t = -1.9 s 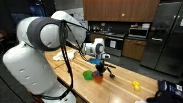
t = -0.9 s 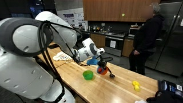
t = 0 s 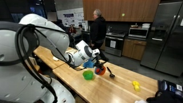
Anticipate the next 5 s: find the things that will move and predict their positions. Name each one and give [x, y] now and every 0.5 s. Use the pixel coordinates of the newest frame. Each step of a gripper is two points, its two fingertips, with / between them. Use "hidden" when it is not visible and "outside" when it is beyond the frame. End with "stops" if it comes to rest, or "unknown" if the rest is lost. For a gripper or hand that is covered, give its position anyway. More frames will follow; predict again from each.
orange bowl: [101, 70] [101, 68] [101, 67] [101, 68] [99, 69] [98, 68] [98, 68] [98, 67] [98, 66] [97, 65] [100, 69]
purple bowl: [99, 70] [99, 68] [100, 67] [99, 68] [98, 69] [97, 69] [97, 68] [97, 68] [97, 67] [96, 65] [99, 68]
blue bowl: [99, 70] [99, 68] [99, 67] [99, 68] [97, 69] [96, 69] [96, 69] [96, 68] [96, 67] [95, 66] [96, 67]
small red toy fruit: [98, 71] [98, 69] [99, 68] [98, 69] [96, 71] [96, 70] [96, 69] [96, 69] [96, 68] [95, 67] hidden
gripper: [103, 70]/[103, 70] [103, 67]/[102, 67] [104, 66]/[103, 66] [103, 67]/[102, 67] [101, 68]/[100, 68] [100, 67]/[100, 67] [100, 67]/[99, 67] [100, 66]/[99, 66] [100, 66]/[99, 66] [99, 64]/[99, 64] [101, 64]/[100, 65]

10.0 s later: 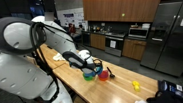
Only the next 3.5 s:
blue bowl: [98, 70] [98, 70] [98, 70] [98, 70] [99, 70] [102, 72] stops

